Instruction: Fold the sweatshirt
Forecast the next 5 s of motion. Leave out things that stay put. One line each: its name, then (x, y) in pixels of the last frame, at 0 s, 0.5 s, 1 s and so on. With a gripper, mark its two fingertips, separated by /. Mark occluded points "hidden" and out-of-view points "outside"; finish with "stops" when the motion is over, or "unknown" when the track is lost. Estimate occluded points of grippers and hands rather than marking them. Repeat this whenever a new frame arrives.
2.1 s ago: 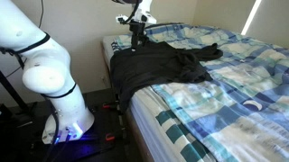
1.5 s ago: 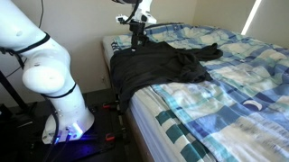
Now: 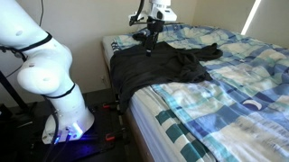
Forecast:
gripper: (149, 56)/(152, 50) (167, 54)/(172, 49) (167, 59)/(176, 54) (179, 71)/(191, 65) (186, 73)/(200, 67) (190, 68)/(196, 66) (180, 53)/(180, 53) (173, 49)/(177, 47) (180, 60)/(193, 55) (178, 68)/(195, 66) (176, 72)/(193, 72)

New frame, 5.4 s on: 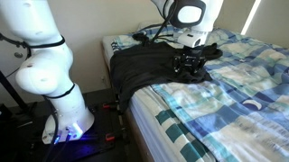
black sweatshirt: (157, 66) (157, 66) (157, 65) (155, 63) stops
gripper: (178, 76)/(191, 76) (183, 77)/(187, 77) (184, 74)/(185, 74) (178, 46)/(179, 46) (165, 39)/(166, 39) (160, 44)/(166, 42) (157, 42)/(163, 37) (153, 41)/(158, 36) (153, 40)/(157, 36) (152, 36)/(153, 33) (150, 41)/(148, 38)

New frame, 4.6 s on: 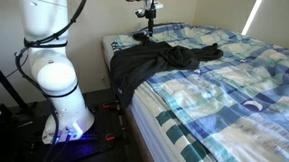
gripper: (151, 37)/(152, 33) (150, 41)/(148, 39) (148, 41)/(148, 37) (140, 38)/(142, 34) (141, 39)/(144, 34) (142, 41)/(146, 37) (142, 42)/(144, 40) (143, 40)/(144, 40) (145, 37)/(146, 36) (146, 33)/(146, 32) (146, 39)/(146, 39)

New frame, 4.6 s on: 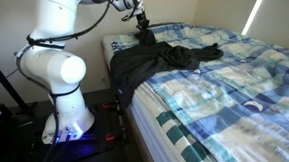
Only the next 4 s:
gripper: (145, 34)/(146, 33) (145, 40)/(146, 40) (144, 40)/(145, 40) (152, 37)/(153, 37) (164, 39)/(165, 39) (170, 44)/(171, 44) (169, 45)/(171, 44) (162, 41)/(172, 37) (153, 32)/(166, 25)

